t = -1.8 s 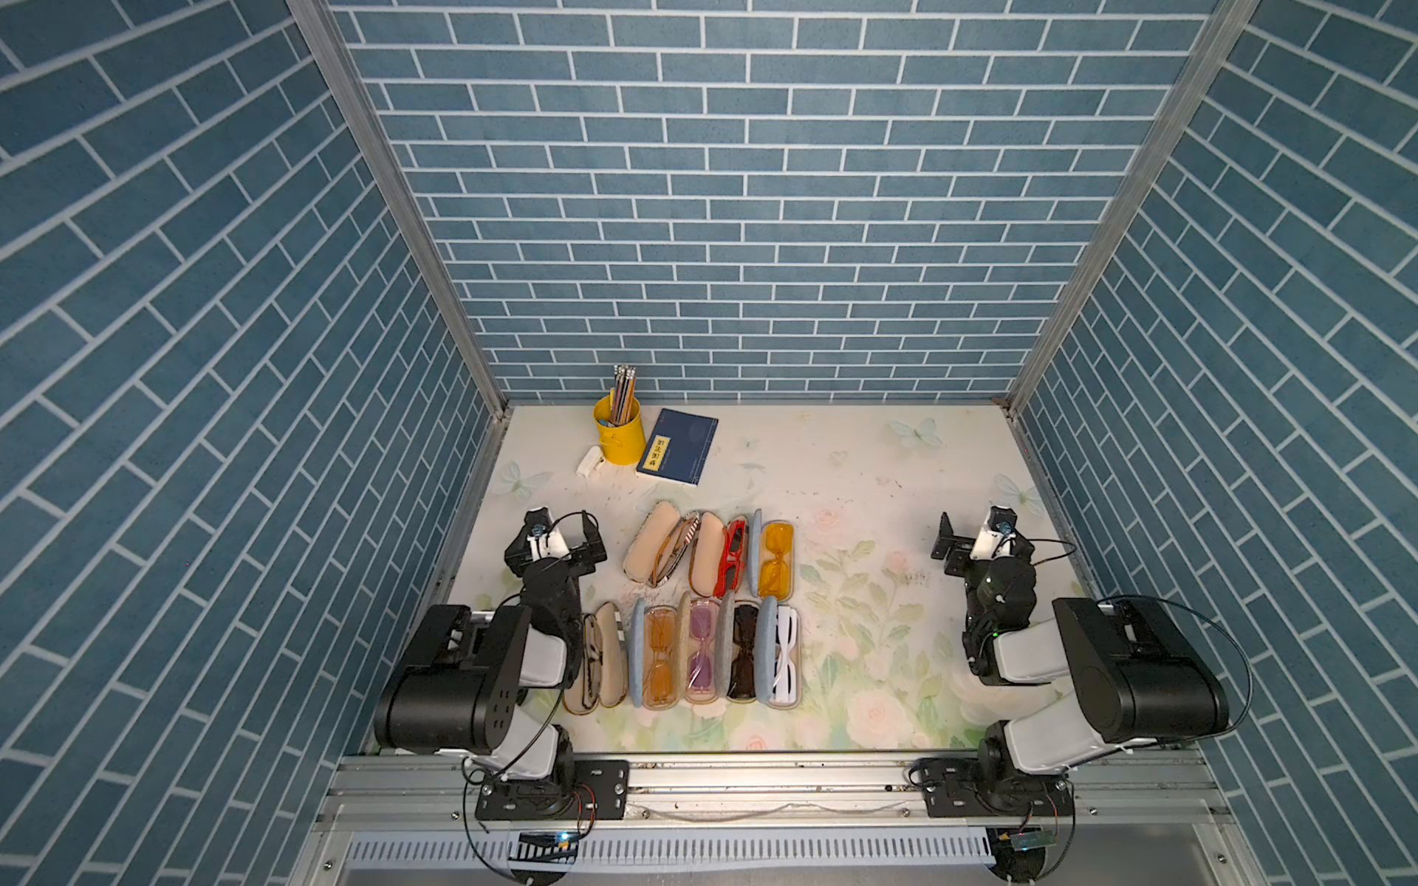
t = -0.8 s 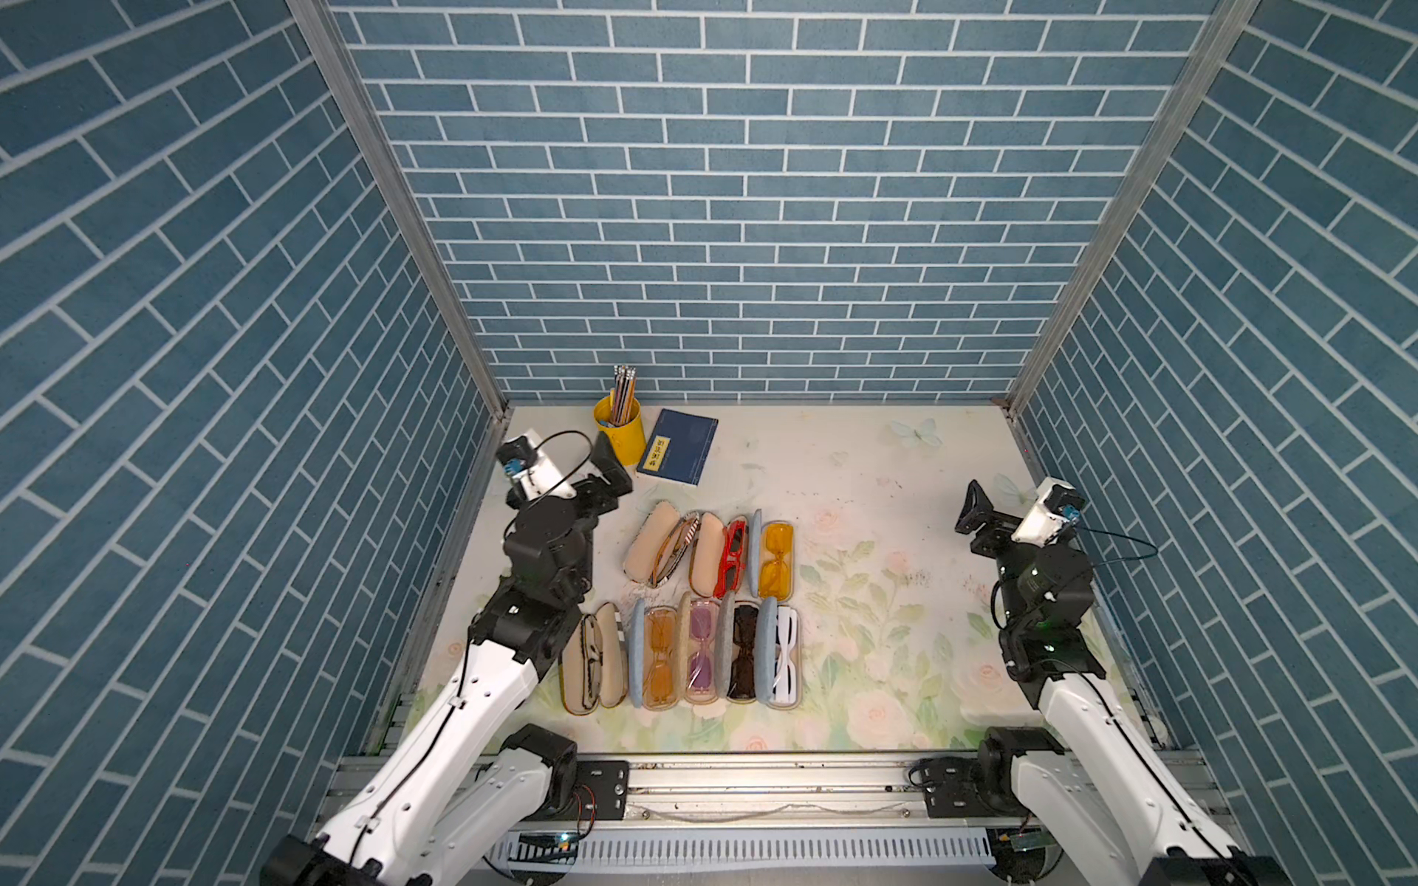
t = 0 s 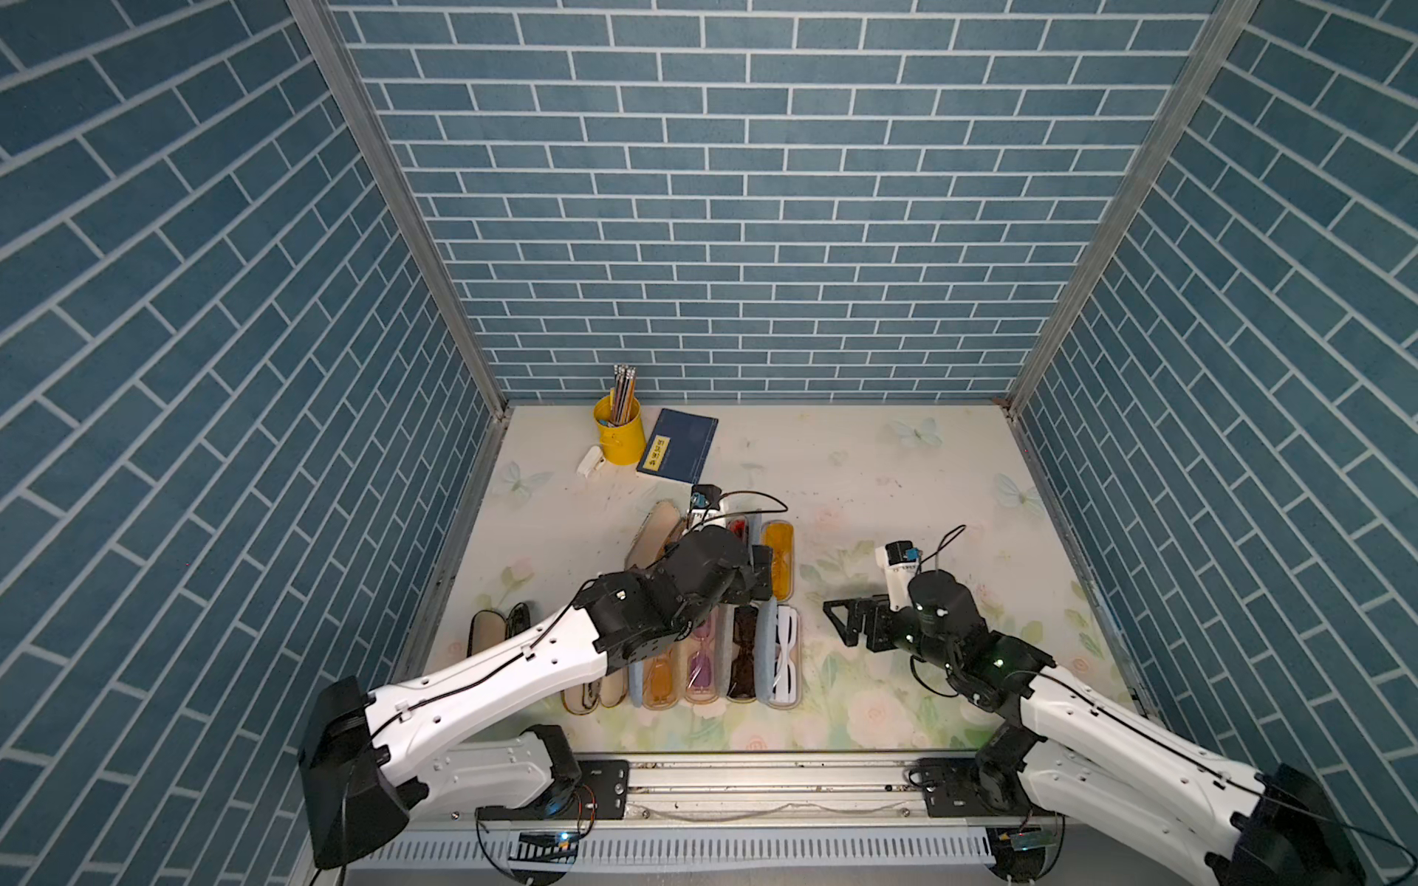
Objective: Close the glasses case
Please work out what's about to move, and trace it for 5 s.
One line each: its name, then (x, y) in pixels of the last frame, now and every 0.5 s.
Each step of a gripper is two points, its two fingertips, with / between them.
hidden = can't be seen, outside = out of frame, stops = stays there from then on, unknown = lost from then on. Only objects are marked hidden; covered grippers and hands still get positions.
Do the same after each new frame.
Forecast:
blue case with white glasses: (778, 653) (778, 653) (778, 653) (778, 653) (781, 653) (803, 652) (842, 629) (858, 616) stops
robot's left gripper: (710, 548)/(770, 551) (716, 586)/(770, 590) (703, 610)/(754, 616) (700, 615)/(748, 621) (702, 615)/(750, 622) (715, 614)/(763, 623) (754, 603)/(799, 613) (798, 602)/(838, 611) (828, 596)/(863, 604) (836, 596)/(868, 601) (845, 597)/(871, 598)
robot's right gripper: (827, 606)/(871, 602) (797, 661)/(836, 653) (792, 651)/(821, 647) (795, 653)/(814, 649) (801, 649)/(809, 648) (825, 647)/(827, 647) (870, 626)/(871, 626) (883, 613)/(886, 613) (882, 605)/(890, 607) (884, 602)/(895, 604) (892, 607)/(902, 609)

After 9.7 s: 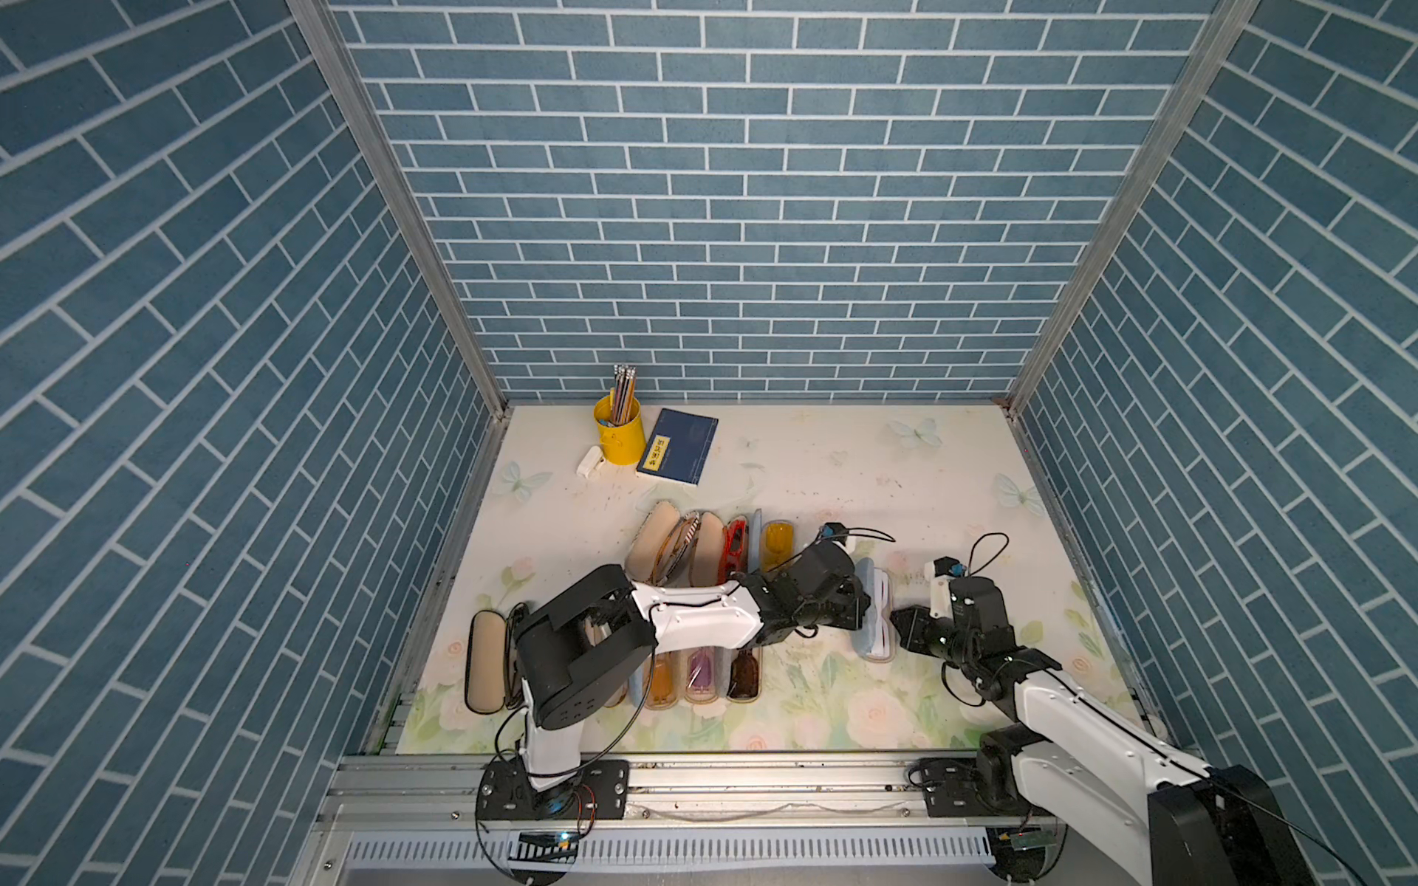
blue case with white glasses: (875, 609) (877, 607) (877, 607) (877, 608) (879, 609) (897, 602) (906, 595) (915, 592) stops
robot's left gripper: (863, 600)/(870, 601) (873, 598)/(879, 599) (880, 597)/(886, 598) (886, 596)/(892, 597) (884, 606)/(890, 607) (881, 609)/(888, 610) (875, 608)/(884, 609) (883, 600)/(891, 601) (894, 584)/(902, 585) (862, 583)/(872, 584) (753, 510)/(796, 513)
robot's right gripper: (893, 616)/(898, 618) (895, 616)/(896, 617) (896, 617)/(897, 617) (896, 617)/(897, 618) (897, 613)/(898, 613) (914, 573)/(925, 577) (915, 573)/(931, 578) (915, 572)/(932, 577) (914, 576)/(931, 581) (906, 573)/(923, 579) (848, 584)/(865, 587)

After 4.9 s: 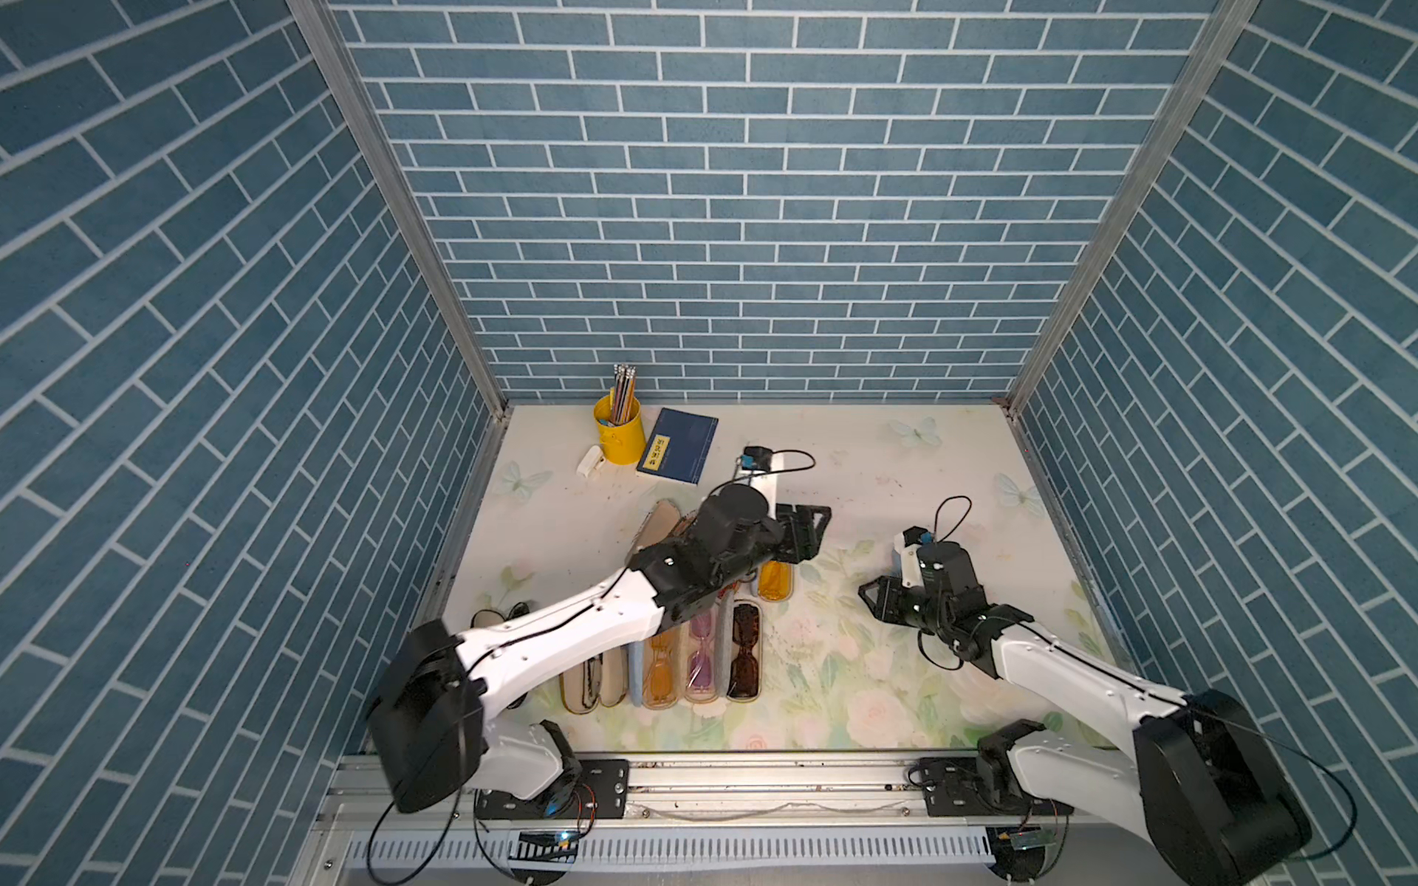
blue case with yellow glasses: (773, 558) (773, 558) (773, 558) (774, 558) (774, 557) (775, 556) (784, 560) (797, 570) (814, 582) (831, 594) (845, 599)
robot's left gripper: (792, 509)/(829, 512) (689, 526)/(737, 527) (682, 544)/(728, 544) (679, 549)/(722, 548) (677, 551)/(719, 550) (684, 552)/(724, 552) (690, 551)/(729, 551) (698, 553)/(736, 554) (724, 561)/(758, 562) (767, 571)/(796, 574) (805, 575)/(831, 577)
robot's right gripper: (861, 591)/(878, 594) (808, 567)/(825, 568) (791, 563)/(806, 563) (791, 563)/(804, 564) (794, 562)/(803, 563) (795, 562)/(800, 562) (802, 568)/(803, 568) (815, 578)/(817, 578) (833, 591)/(834, 591) (853, 603)/(854, 603) (866, 609)/(867, 609)

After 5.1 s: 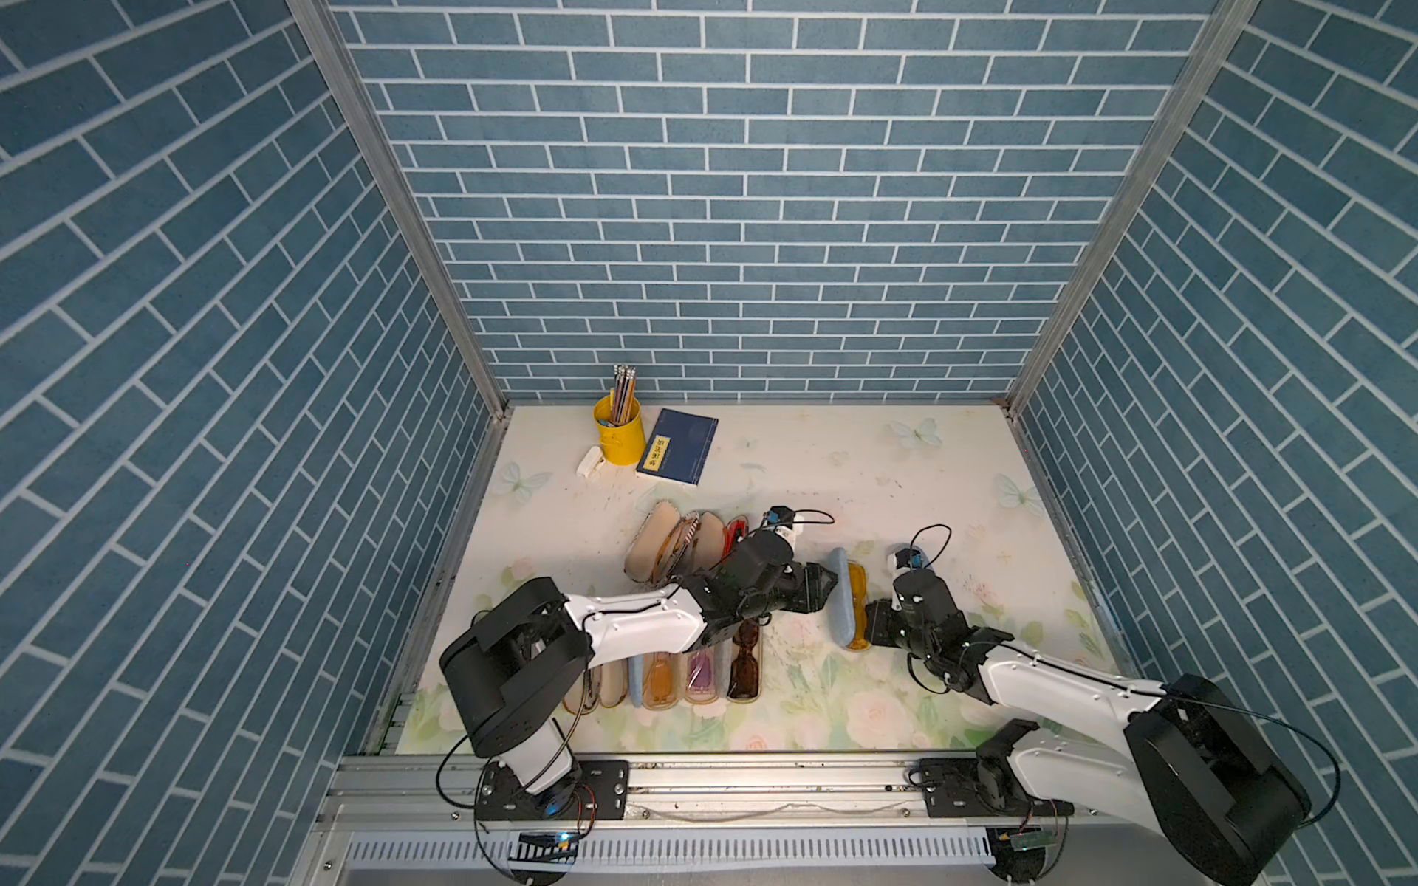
robot's left gripper: (810, 575)/(836, 578) (828, 577)/(852, 579) (841, 581)/(863, 584) (845, 583)/(868, 587) (840, 584)/(863, 589) (842, 584)/(862, 589) (845, 583)/(864, 587) stops

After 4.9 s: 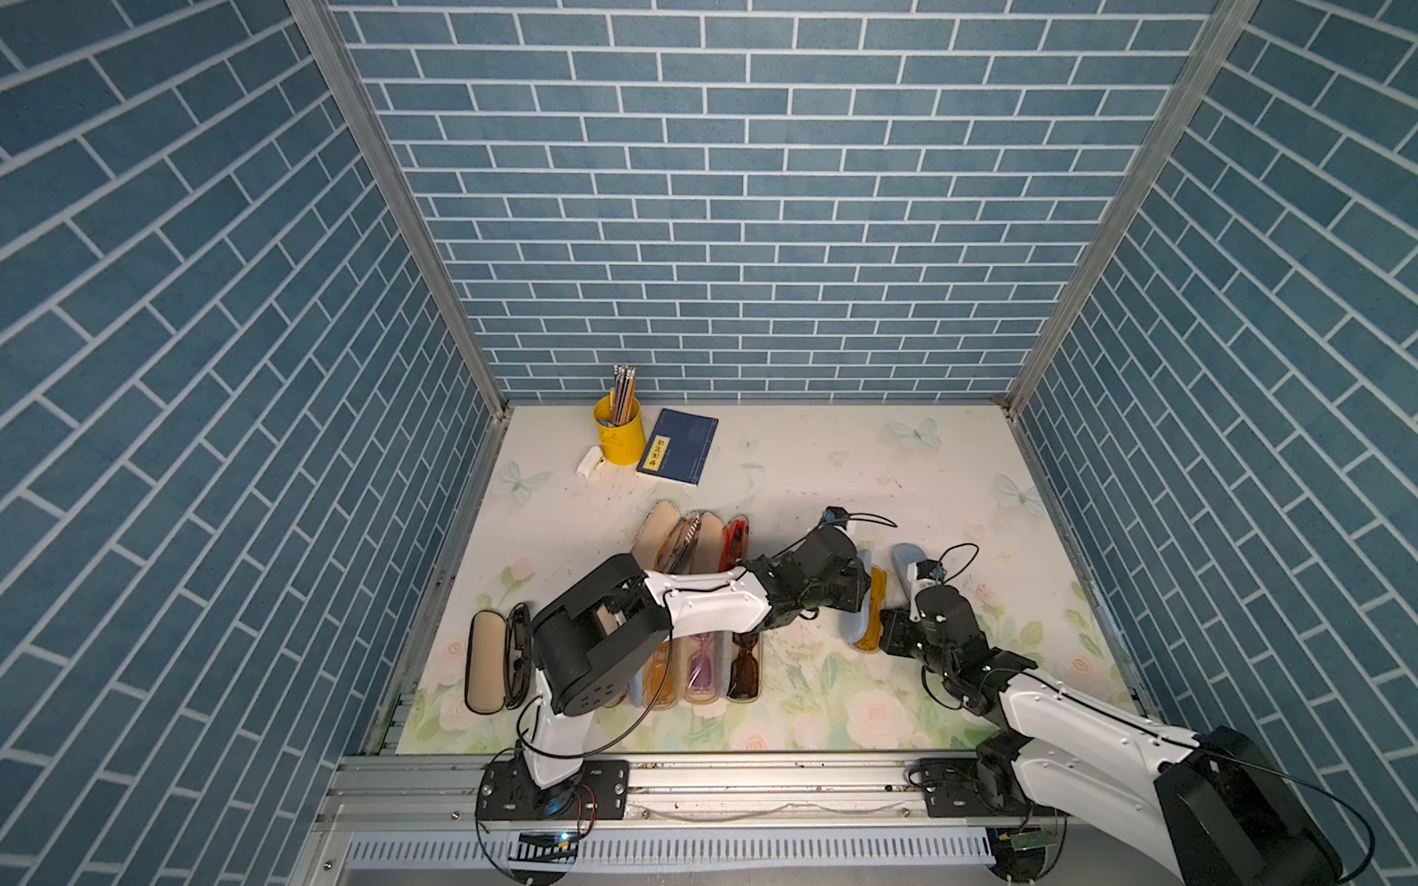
robot's left gripper: (854, 579)/(870, 582) (857, 578)/(873, 581) (861, 576)/(876, 579) (872, 586)/(889, 589) (878, 583)/(897, 586) (880, 587)/(905, 591) (816, 577)/(852, 579) (718, 528)/(766, 526) (684, 551)/(732, 548) stops
robot's right gripper: (881, 616)/(882, 616) (881, 616)/(882, 616) (883, 613)/(884, 614) (881, 610)/(883, 610) (890, 600)/(903, 603) (903, 563)/(915, 566) (905, 559)/(929, 565) (841, 612)/(875, 612) (844, 622)/(881, 618) (870, 611)/(902, 610) (821, 582)/(853, 582)

